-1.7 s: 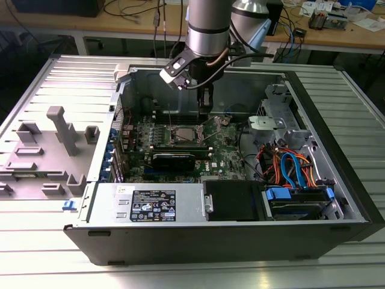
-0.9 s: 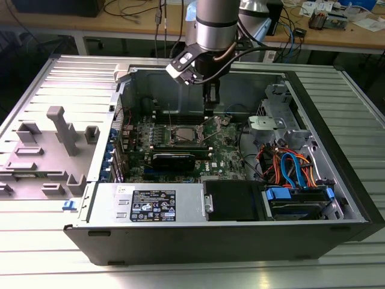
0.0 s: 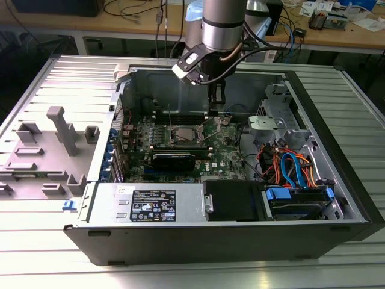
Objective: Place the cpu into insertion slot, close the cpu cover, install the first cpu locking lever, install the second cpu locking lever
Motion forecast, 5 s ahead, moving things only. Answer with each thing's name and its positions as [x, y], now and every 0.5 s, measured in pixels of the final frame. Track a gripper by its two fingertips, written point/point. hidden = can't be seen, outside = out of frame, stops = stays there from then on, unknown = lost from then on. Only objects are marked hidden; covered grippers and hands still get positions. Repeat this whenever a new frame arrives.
gripper: [212, 115]/[212, 115] [213, 115]/[213, 115] [217, 115]/[217, 115] [222, 115]/[222, 115] [226, 116]/[226, 115] [229, 119]/[229, 118] [229, 122]/[229, 122] [228, 124]/[228, 124] stops

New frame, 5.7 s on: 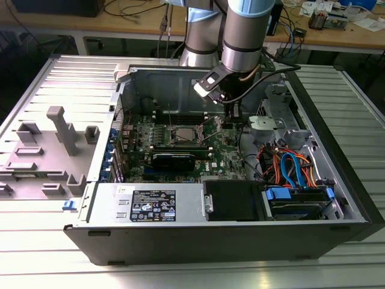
gripper: [228, 127]/[228, 127] [227, 127]/[227, 127] [227, 127]/[227, 127] [225, 127]/[225, 127] [223, 126]/[223, 126] [222, 126]/[222, 126] [222, 126]/[222, 126] [221, 126]/[221, 126] [220, 126]/[220, 126] [218, 126]/[218, 126] [215, 126]/[215, 126]

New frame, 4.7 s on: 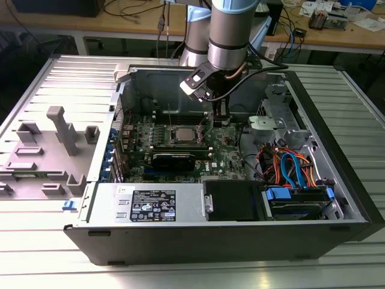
metal cpu cover: [205, 126] [204, 125] [204, 125] [203, 125] [203, 125] [202, 125] [201, 125] [200, 125] [200, 125] [199, 125] [191, 130]
gripper: [216, 126]/[216, 126] [215, 126]/[215, 126] [213, 126]/[213, 126] [213, 126]/[213, 126] [212, 126]/[212, 126] [211, 126]/[211, 126] [210, 126]/[210, 126] [208, 126]/[208, 126] [207, 126]/[207, 126] [206, 126]/[206, 126] [204, 126]/[204, 126]

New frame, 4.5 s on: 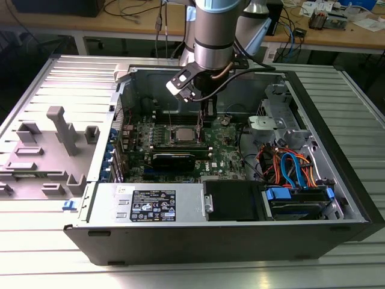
metal cpu cover: [199, 125] [191, 130] [186, 134] stops
gripper: [206, 126]/[206, 126] [204, 126]/[204, 126] [204, 126]/[203, 126] [203, 126]/[203, 126] [197, 126]/[197, 126] [196, 126]/[196, 126] [195, 127]/[195, 126] [195, 127]/[195, 126] [195, 127]/[195, 126] [192, 127]/[192, 127] [189, 128]/[189, 128]

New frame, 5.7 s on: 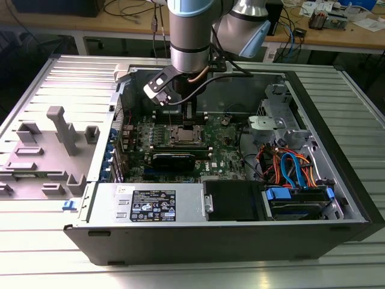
gripper: [188, 129]/[188, 128] [188, 129]/[188, 128] [188, 129]/[188, 128] [185, 130]/[185, 130] [182, 131]/[182, 131] [179, 132]/[179, 132] [178, 133]/[178, 133] [177, 134]/[177, 134] [176, 135]/[176, 135] [176, 135]/[176, 135] [178, 132]/[178, 132]

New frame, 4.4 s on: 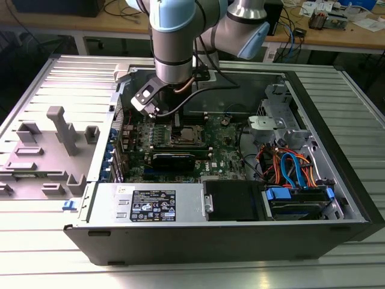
gripper: [176, 135]/[176, 135] [177, 132]/[177, 132] [183, 132]/[183, 132] [185, 132]/[185, 132] [186, 132]/[186, 132] stops

